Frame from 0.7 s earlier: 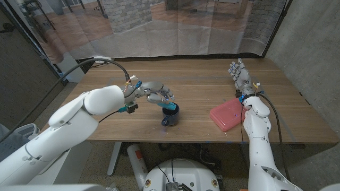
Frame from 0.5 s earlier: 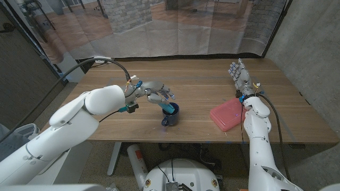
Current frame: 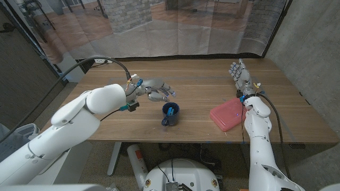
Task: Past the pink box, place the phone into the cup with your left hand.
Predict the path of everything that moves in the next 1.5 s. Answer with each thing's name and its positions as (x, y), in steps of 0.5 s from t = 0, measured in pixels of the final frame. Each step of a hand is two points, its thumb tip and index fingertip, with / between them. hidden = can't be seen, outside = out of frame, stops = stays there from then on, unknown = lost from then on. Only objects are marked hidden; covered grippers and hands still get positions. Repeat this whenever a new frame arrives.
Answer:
left robot hand: (166, 99)/(175, 95) (165, 92)/(174, 89) (165, 84)/(174, 81) (165, 79)/(173, 76)

